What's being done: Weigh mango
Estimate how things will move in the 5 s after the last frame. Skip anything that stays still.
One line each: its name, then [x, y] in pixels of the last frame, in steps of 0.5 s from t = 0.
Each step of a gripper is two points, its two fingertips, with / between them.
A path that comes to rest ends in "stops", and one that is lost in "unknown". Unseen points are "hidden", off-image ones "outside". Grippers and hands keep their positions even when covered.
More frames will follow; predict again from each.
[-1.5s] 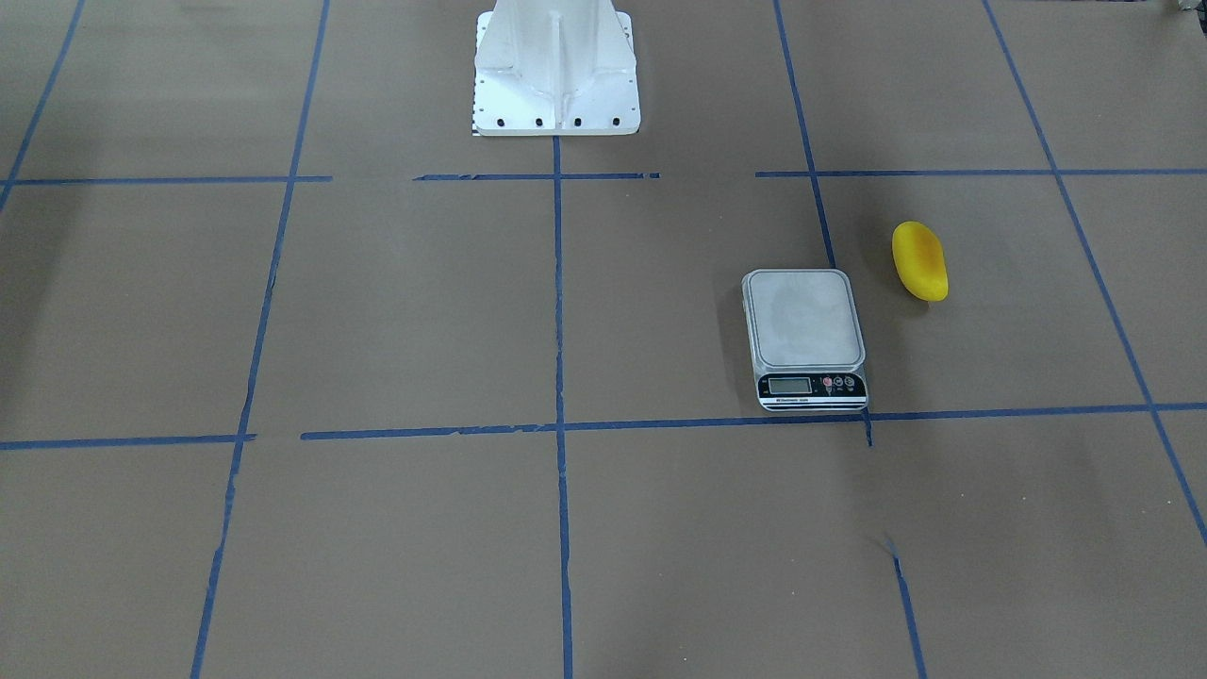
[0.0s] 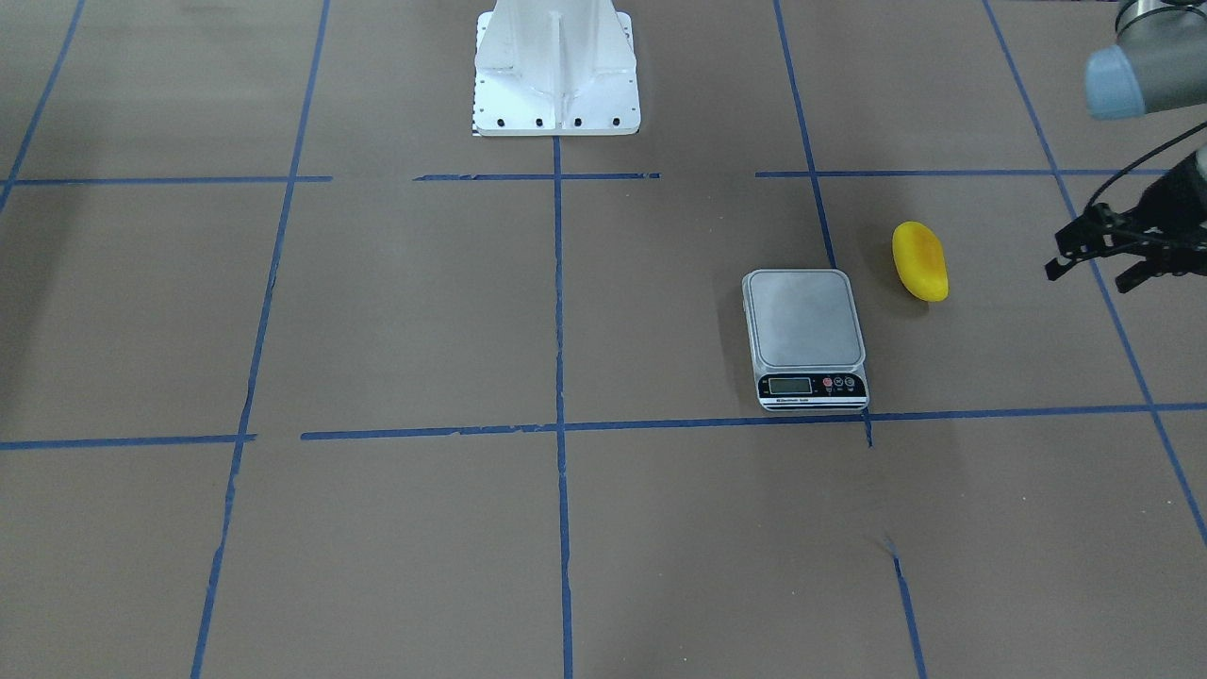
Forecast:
yellow mango: [920, 260] [920, 260] [920, 260] [915, 255] [909, 249] [868, 284] [826, 321] [820, 321] [814, 321] stops
black robot gripper: [1050, 274]/[1122, 287] [986, 268]/[1055, 274] [926, 261]/[991, 261] [903, 252]/[963, 250] [880, 242]/[935, 238] [839, 278]/[895, 273] [798, 315]/[855, 309] [816, 314]/[876, 311] [834, 312]/[897, 313] [851, 311]/[917, 315] outside

